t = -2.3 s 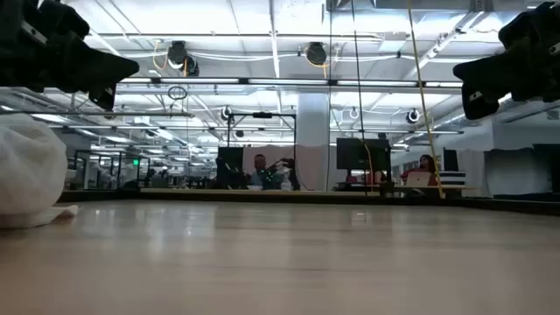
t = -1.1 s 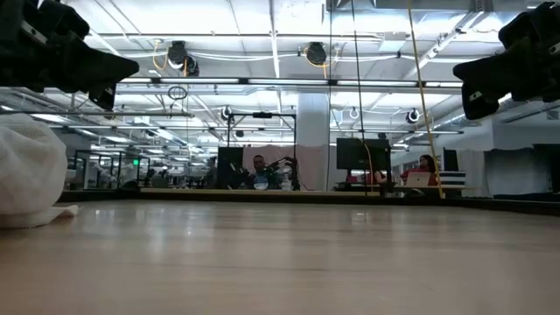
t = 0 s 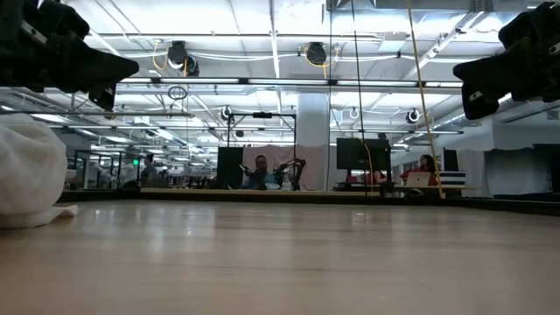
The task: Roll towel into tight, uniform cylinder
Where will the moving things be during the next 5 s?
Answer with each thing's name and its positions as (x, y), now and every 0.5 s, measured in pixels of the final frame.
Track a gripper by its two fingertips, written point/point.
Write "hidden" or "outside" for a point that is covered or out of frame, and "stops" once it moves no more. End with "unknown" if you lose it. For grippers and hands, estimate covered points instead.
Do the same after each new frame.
white towel: (4, 172) (4, 172) (4, 172) (4, 172) (4, 172) (4, 172) (4, 172) (4, 172) (4, 172) (6, 176) (37, 181)
robot's left gripper: (137, 70)/(136, 69) (137, 70)/(136, 69) (137, 70)/(136, 69) (137, 70)/(136, 69) (132, 10)/(132, 10) outside outside (197, 12)/(196, 9) (73, 86)/(57, 53) (37, 148)/outside (59, 192)/(56, 192)
robot's right gripper: (454, 72)/(454, 72) (454, 72)/(454, 72) (454, 72)/(454, 72) (454, 72)/(454, 72) (454, 72)/(454, 72) (454, 72)/(454, 72) (455, 37)/(455, 37) outside (410, 46)/(410, 46) (396, 94)/(396, 94) (401, 97)/(401, 97)

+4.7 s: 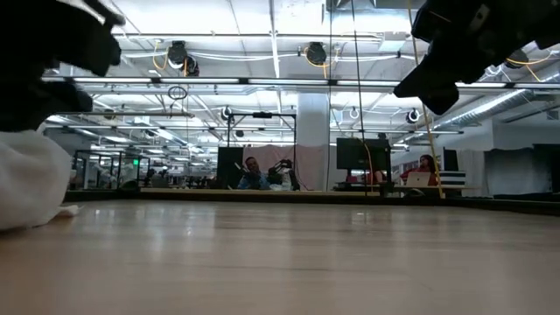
white towel: (7, 179) (57, 182) (197, 157) (261, 139) (263, 144) (265, 143) (270, 138) (300, 136) (349, 136) (372, 139) (360, 142)
robot's left gripper: outside (144, 149)/(143, 149) (233, 74)/(233, 74) (263, 43)/(263, 43) (258, 60)/(259, 60) (261, 58)/(262, 58) (260, 53)/(261, 53) (257, 45)/(263, 38) outside (344, 5)/outside (344, 10)/(345, 10)
robot's right gripper: (397, 93)/(397, 93) (391, 90)/(391, 90) (349, 98)/(348, 101) (334, 82)/(334, 96) (360, 113)/(362, 124) (341, 160)/(347, 162) (346, 126)/(346, 126) (370, 52)/(370, 52) outside outside (396, 17)/(396, 18)

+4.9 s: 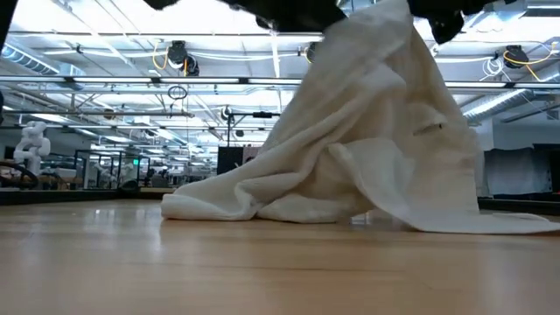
white towel: (367, 144) (328, 131) (308, 127) (308, 127) (321, 125) (338, 123) (366, 126) (380, 135) (385, 140) (385, 141) (380, 142)
robot's left gripper: (347, 19)/(349, 19) (319, 11)/(319, 10) (303, 3)/(303, 2) (303, 1)/(303, 1) (292, 21)/(293, 21) (285, 26)/(296, 16) (247, 5)/outside outside outside (384, 21)/(423, 19) (340, 10)/(348, 13)
robot's right gripper: (395, 11)/(394, 12) (402, 28)/(400, 33) (416, 134)/(409, 133) (378, 165)/(379, 151) (379, 97)/(379, 97) (394, 20)/(394, 20) outside outside outside outside outside

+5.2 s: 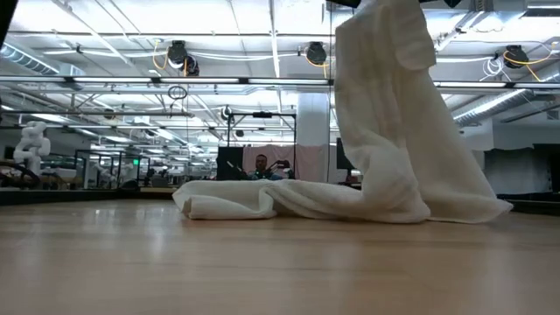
white towel: (376, 142) (374, 142) (376, 142) (376, 142) (376, 144) (375, 143) (374, 143) (372, 143) (365, 143) (351, 142) (347, 138)
robot's left gripper: outside (381, 19)/(422, 24) (382, 44)/(412, 64) (373, 39)/(384, 46) (374, 17)/(375, 17) (402, 20)/(411, 21) (388, 37)/(419, 35) (385, 29)/(385, 29) outside (348, 8)/(348, 8) outside
robot's right gripper: (394, 5)/(394, 5) (391, 5)/(391, 6) (393, 3)/(393, 3) (394, 4)/(394, 4) (400, 16)/(400, 17) (389, 3)/(389, 4) outside/(387, 0) (391, 8)/(391, 9) (414, 27)/(412, 32) (498, 75)/(473, 97) (457, 159)/(449, 153)

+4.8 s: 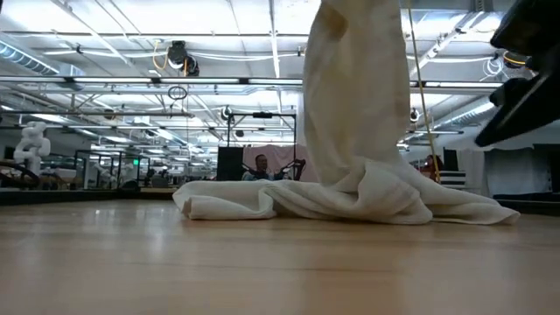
white towel: (350, 138) (343, 138) (343, 138) (346, 139) (356, 135) (341, 112) (327, 88) (315, 77) (305, 82) (296, 88) (280, 105)
robot's right gripper: (491, 136)/(471, 144) (448, 179)/(447, 170) (434, 203)/(432, 199) (441, 216)/(441, 216) (429, 102)/(428, 102) outside outside outside outside outside outside

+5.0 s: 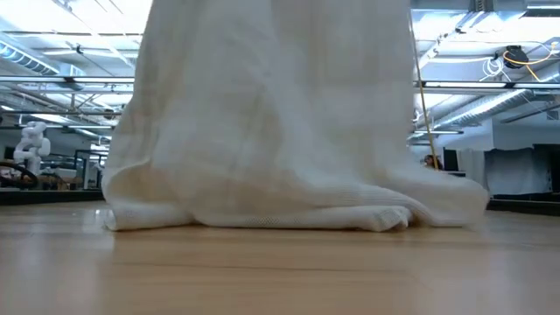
white towel: (280, 105) (276, 114) (284, 109) (300, 98) (319, 98) (346, 102) (350, 89) (363, 92) (361, 119) (330, 152) (315, 157)
robot's left gripper: outside outside outside outside outside outside outside outside outside (244, 38)/(244, 38) (216, 76)/(216, 76)
robot's right gripper: outside outside outside outside outside outside outside outside outside (334, 7)/(335, 8) (323, 54)/(323, 54)

